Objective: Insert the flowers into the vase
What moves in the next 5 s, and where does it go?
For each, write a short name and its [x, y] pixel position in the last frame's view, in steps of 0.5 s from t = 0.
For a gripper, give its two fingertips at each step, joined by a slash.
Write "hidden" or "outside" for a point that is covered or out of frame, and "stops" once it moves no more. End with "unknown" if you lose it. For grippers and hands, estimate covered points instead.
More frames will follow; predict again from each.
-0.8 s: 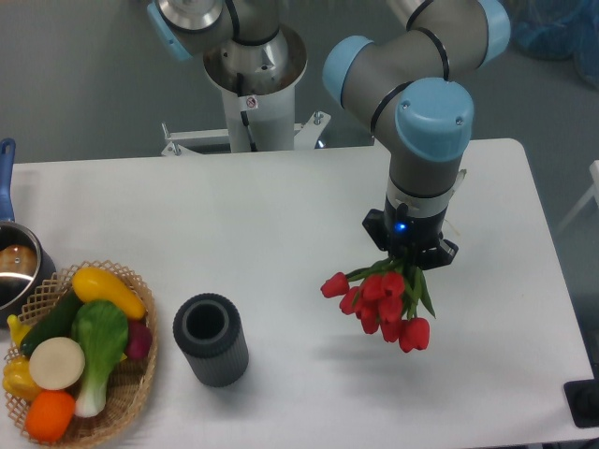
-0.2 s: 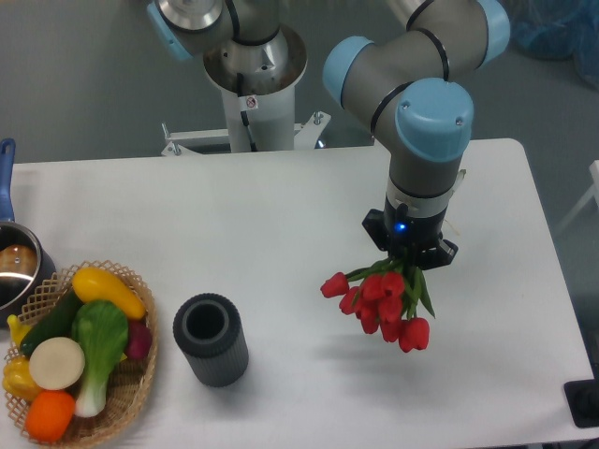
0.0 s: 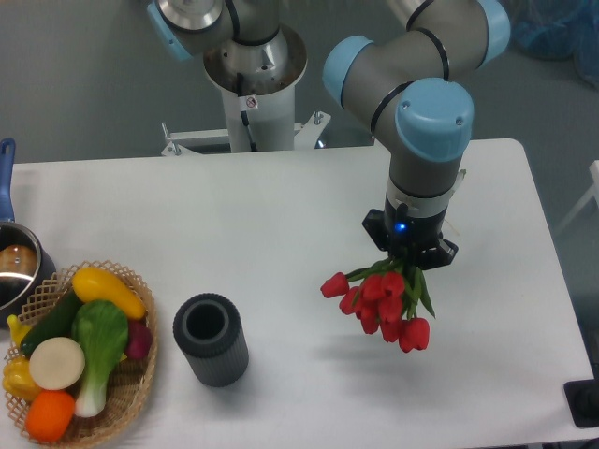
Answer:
red tulip bouquet: [386, 295] [388, 294] [380, 310] [328, 332] [281, 305] [264, 268] [233, 237] [189, 250] [159, 268] [153, 283] [151, 291]
gripper: [402, 270]/[402, 270] [406, 268]/[406, 268] [401, 280]/[401, 280] [343, 310]/[343, 310] [297, 288]/[297, 288] [288, 267]/[288, 267] [253, 244]/[253, 244] [208, 258]/[208, 258] [180, 272]/[180, 272] [173, 288]/[172, 286] [169, 293]/[168, 290]

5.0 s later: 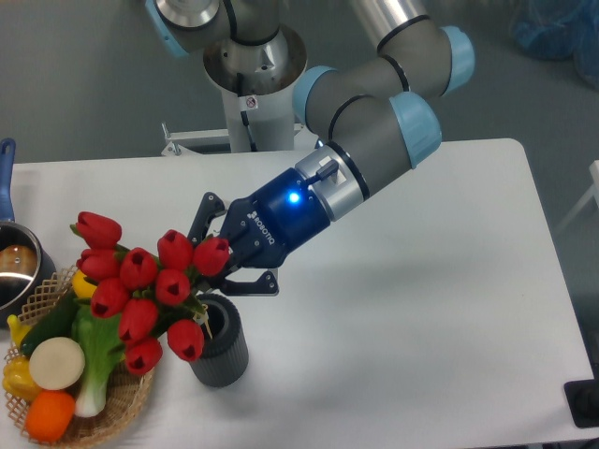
red tulip bouquet: [151, 291] [151, 297] [152, 302] [152, 304] [153, 308] [156, 315] [168, 318] [189, 315] [211, 312] [211, 306] [212, 306]
gripper: [169, 293]/[168, 290] [167, 301]/[165, 299] [170, 305]/[168, 302] [171, 305]/[170, 302] [172, 307]/[170, 304] [174, 316]/[173, 313] [180, 322]/[177, 318] [206, 341]/[181, 303] [253, 337]/[214, 287] [273, 326]/[232, 279] [329, 302]/[280, 261]

